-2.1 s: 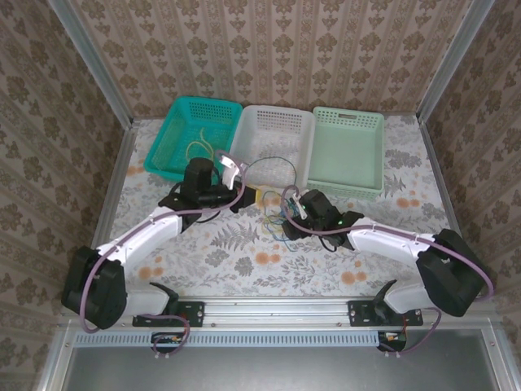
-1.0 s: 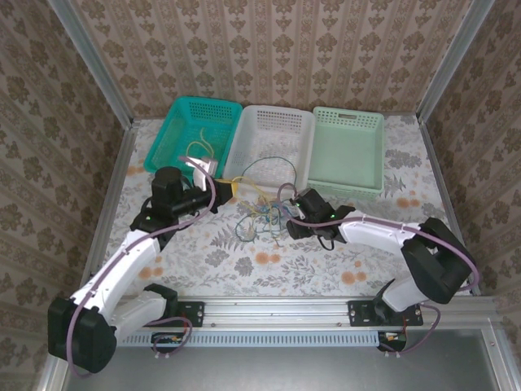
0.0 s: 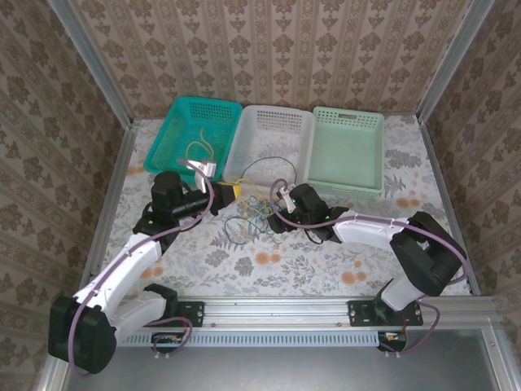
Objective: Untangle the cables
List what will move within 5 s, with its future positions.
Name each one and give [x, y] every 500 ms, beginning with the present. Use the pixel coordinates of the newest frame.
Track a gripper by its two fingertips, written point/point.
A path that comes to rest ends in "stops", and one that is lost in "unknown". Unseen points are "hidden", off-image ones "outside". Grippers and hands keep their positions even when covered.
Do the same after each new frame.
yellow cable: [254, 197] [252, 196] [253, 192] [251, 192] [244, 189] [237, 186] [234, 184] [244, 177] [239, 165] stops
green cable: [247, 226] [247, 227] [253, 232] [265, 232] [268, 233] [271, 234] stops
tangled blue cables: [267, 215] [266, 215] [278, 219] [293, 223] [298, 224] [303, 225] stops
yellow cable: [260, 223] [262, 222] [274, 223] [288, 226] [290, 227] [293, 227] stops
robot's left gripper: [239, 187]/[239, 187] [241, 187]/[241, 187] [231, 184]/[231, 184] [221, 188]/[222, 188] [211, 183]/[211, 183] [210, 179]/[210, 179] [218, 178]/[218, 178] [221, 169]/[221, 169] [215, 161]/[215, 161] stops
robot's right gripper: [271, 219]/[288, 209] [272, 214]/[281, 209] [287, 213]/[288, 213] [309, 221]/[309, 221] [321, 224]/[321, 224] [305, 222]/[327, 218] [299, 209]/[322, 203] [278, 202]/[300, 194] [265, 192]/[289, 185] [249, 174]/[274, 168] [261, 163]/[271, 161]

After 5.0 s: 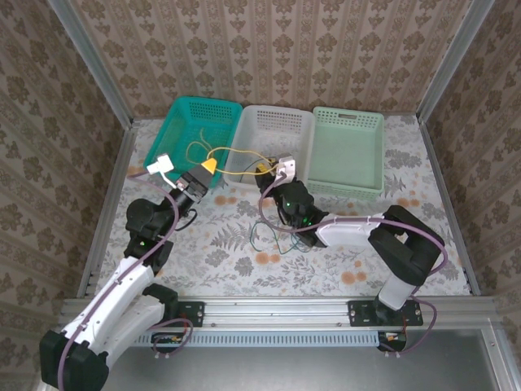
yellow cable: [239, 162] [234, 162] [214, 168] [222, 178] [235, 189] [244, 199] [246, 202] [245, 197] [244, 189] [235, 183] [234, 180]
robot's left gripper: [213, 161]/[213, 161] [207, 161]/[207, 161] [198, 163]/[198, 163] [208, 169]/[208, 169] [219, 176]/[219, 176] [231, 182]/[231, 182] [233, 187]/[234, 187] [230, 186]/[230, 186] [231, 182]/[231, 182] [224, 176]/[224, 176] [232, 176]/[232, 176]
robot's right gripper: [261, 163]/[271, 161] [272, 172]/[272, 172] [297, 187]/[298, 187] [290, 200]/[309, 187] [274, 179]/[294, 164] [253, 186]/[266, 167] [251, 195]/[262, 176] [258, 174]/[275, 163] [255, 159]/[266, 171] [241, 164]/[248, 179] [229, 169]/[236, 186]

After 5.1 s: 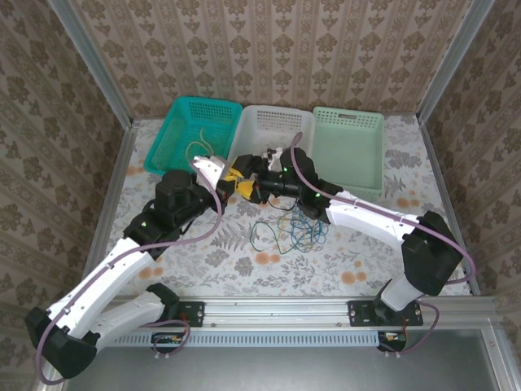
yellow cable: [234, 179] [245, 164] [256, 159] [247, 156] [245, 157] [251, 161] [256, 167] [262, 172] [266, 163] [262, 167] [256, 174]
robot's left gripper: [234, 177]/[235, 177] [230, 186]/[230, 186] [246, 199]/[246, 199] [263, 205]/[264, 205] [236, 191]/[253, 207] [205, 157]/[218, 157] [210, 147]/[213, 142] [223, 153]/[221, 142] [217, 155]/[213, 144] [218, 150]/[214, 140] [210, 144]/[210, 143]
robot's right gripper: [229, 168]/[235, 185] [250, 165]/[251, 167] [257, 155]/[257, 155] [248, 166]/[248, 166] [256, 173]/[256, 173] [259, 187]/[259, 186] [259, 181]/[259, 181] [250, 176]/[250, 175] [254, 166]/[254, 166] [244, 173]/[244, 172] [246, 181]/[246, 181]

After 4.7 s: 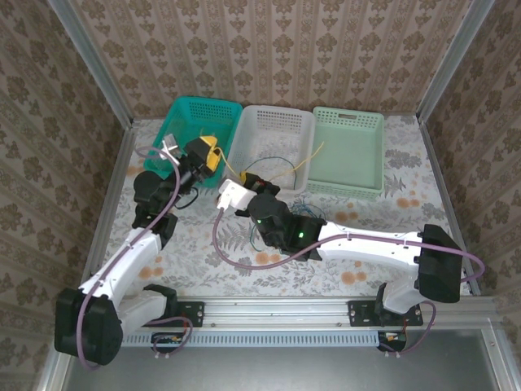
yellow cable: [260, 169] [252, 177] [255, 187] [243, 182] [222, 167] [200, 153] [196, 150] [197, 150] [198, 151] [196, 153] [195, 155]
robot's left gripper: [219, 148]/[215, 139] [207, 148]/[207, 148] [215, 171]/[215, 171] [199, 171]/[199, 171] [163, 163]/[164, 163] [153, 155]/[153, 155] [157, 142]/[157, 142] [160, 126]/[160, 126] [162, 163]/[184, 156] [166, 166]/[195, 161] [216, 214]/[237, 214]
robot's right gripper: [243, 175]/[243, 174] [251, 192]/[251, 192] [252, 207]/[252, 207] [243, 193]/[243, 193] [209, 160]/[209, 159] [208, 154]/[210, 133] [223, 146]/[238, 125] [254, 164]/[275, 146] [306, 201]/[326, 196] [308, 227]/[323, 224] [305, 235]/[319, 233]

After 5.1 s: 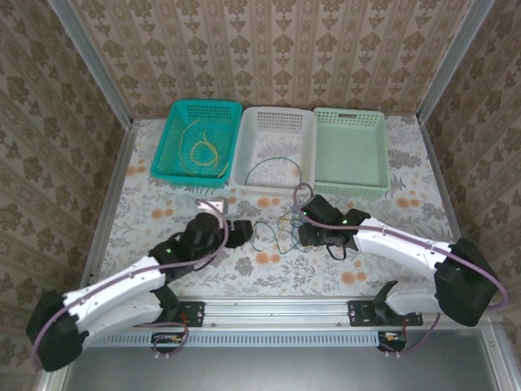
green cable: [273, 235] [273, 235] [274, 234] [274, 229] [264, 218] [252, 209] [255, 197] [258, 184] [260, 178] [259, 180] [259, 182]
tangled blue cables: [307, 226] [307, 226] [307, 226] [305, 225] [301, 225] [297, 225] [296, 224] stops
yellow cable: [295, 228] [295, 228] [295, 228] [294, 226] [290, 223] [286, 222] [286, 224] stops
robot's left gripper: [230, 222]/[249, 223] [258, 238]/[274, 237] [273, 240]/[284, 238] [278, 232]/[278, 232] [249, 212]/[250, 212] [225, 202]/[226, 202] [225, 196]/[226, 196] [232, 176]/[232, 176] [250, 174]/[250, 174] [255, 175]/[255, 175] [249, 183]/[249, 183]
robot's right gripper: [305, 235]/[319, 233] [308, 234]/[322, 233] [303, 232]/[319, 231] [305, 236]/[317, 235] [319, 234]/[321, 234] [320, 232]/[322, 232] [309, 229]/[324, 228] [299, 203]/[317, 205] [274, 186]/[290, 189] [272, 171]/[276, 173] [287, 170]/[287, 170]

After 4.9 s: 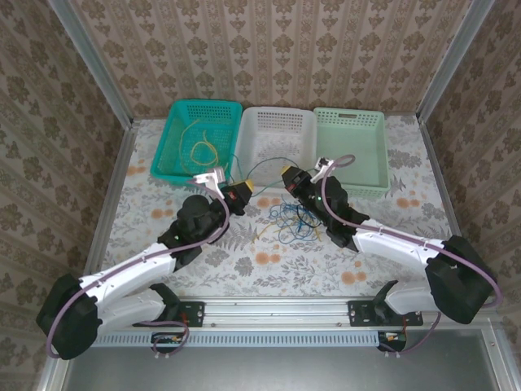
green cable: [259, 182] [259, 184] [259, 168] [258, 149] [258, 134] [260, 140] [261, 145] stops
robot's left gripper: [249, 181]/[249, 181] [250, 186]/[250, 186] [245, 188]/[245, 188] [214, 184]/[234, 184] [177, 190]/[198, 185] [186, 176]/[211, 175] [218, 158]/[237, 168] [227, 148]/[245, 154] [226, 136]/[244, 141] [231, 135]/[242, 137] [236, 141]/[236, 141]
robot's right gripper: [285, 168]/[286, 168] [288, 172]/[288, 172] [289, 173]/[289, 173] [309, 144]/[309, 145] [284, 110]/[285, 110] [297, 122]/[297, 122] [296, 122]/[297, 122] [294, 119]/[294, 119] [295, 117]/[295, 117] [294, 115]/[294, 115] [298, 117]/[298, 118]

